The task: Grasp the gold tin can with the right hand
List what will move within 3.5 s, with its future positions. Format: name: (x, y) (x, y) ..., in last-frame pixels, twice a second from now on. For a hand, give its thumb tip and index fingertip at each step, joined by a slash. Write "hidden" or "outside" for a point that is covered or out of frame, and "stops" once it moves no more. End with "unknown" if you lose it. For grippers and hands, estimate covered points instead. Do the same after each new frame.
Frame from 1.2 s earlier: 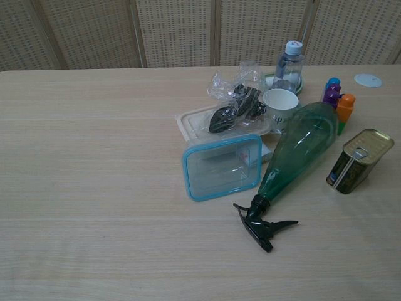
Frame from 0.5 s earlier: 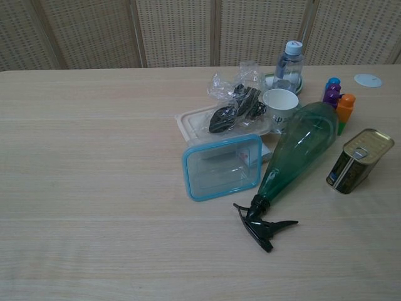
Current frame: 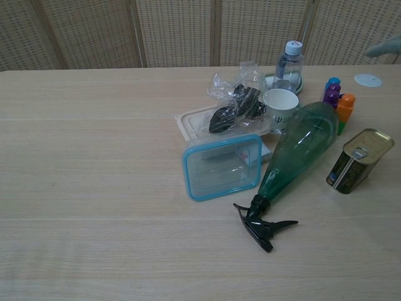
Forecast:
gold tin can: (359, 161) (359, 161) (359, 161) (361, 162) (371, 170) (381, 168) (387, 146) (389, 83)
right robot hand: (400, 94)/(365, 54) (400, 151)/(337, 100) (398, 169)/(332, 120) (396, 176)/(341, 135) (395, 181)/(358, 151) (398, 177)/(375, 149) (400, 154)/(387, 125) outside

